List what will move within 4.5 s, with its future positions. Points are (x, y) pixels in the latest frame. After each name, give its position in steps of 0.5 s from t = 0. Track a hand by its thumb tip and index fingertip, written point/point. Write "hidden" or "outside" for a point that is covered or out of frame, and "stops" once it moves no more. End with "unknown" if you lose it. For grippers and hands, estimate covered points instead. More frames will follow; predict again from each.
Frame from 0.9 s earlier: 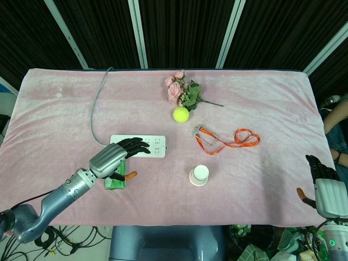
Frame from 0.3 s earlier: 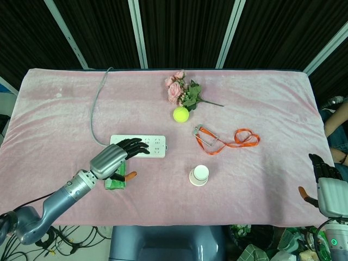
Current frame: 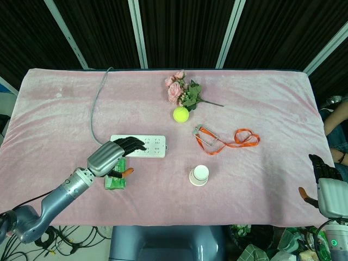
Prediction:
left robot hand: (133, 169)/(146, 149) (114, 151)/(126, 132) (84, 145)/(91, 138) (96, 150)/(104, 141) (104, 152)/(112, 144) (108, 153)/(116, 144) (109, 153)/(118, 145) (108, 153)/(117, 144) (102, 150)/(109, 135) (97, 149)/(105, 130)

